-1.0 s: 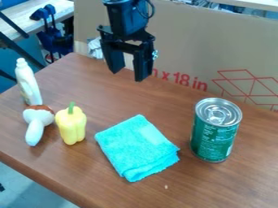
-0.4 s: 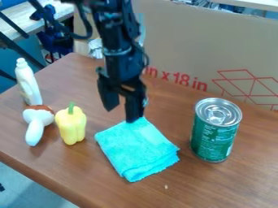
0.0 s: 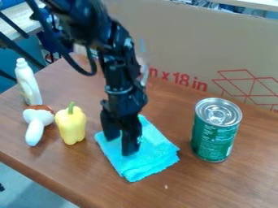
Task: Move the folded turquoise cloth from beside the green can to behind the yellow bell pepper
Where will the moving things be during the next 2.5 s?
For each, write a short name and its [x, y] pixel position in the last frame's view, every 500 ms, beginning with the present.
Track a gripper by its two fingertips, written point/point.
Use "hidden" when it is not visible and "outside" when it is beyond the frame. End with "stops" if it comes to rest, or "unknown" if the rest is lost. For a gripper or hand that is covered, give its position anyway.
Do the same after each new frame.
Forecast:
folded turquoise cloth: [136, 148] [126, 133] [115, 117] [103, 108] [85, 112] [85, 112]
yellow bell pepper: [71, 124] [71, 124] [71, 124] [70, 125] [66, 127] [66, 127]
black robot gripper: [111, 139]/[128, 155] [101, 126]/[117, 140] [91, 113]/[107, 126] [79, 104]/[97, 115] [60, 100]/[80, 110] [51, 72]/[76, 81]

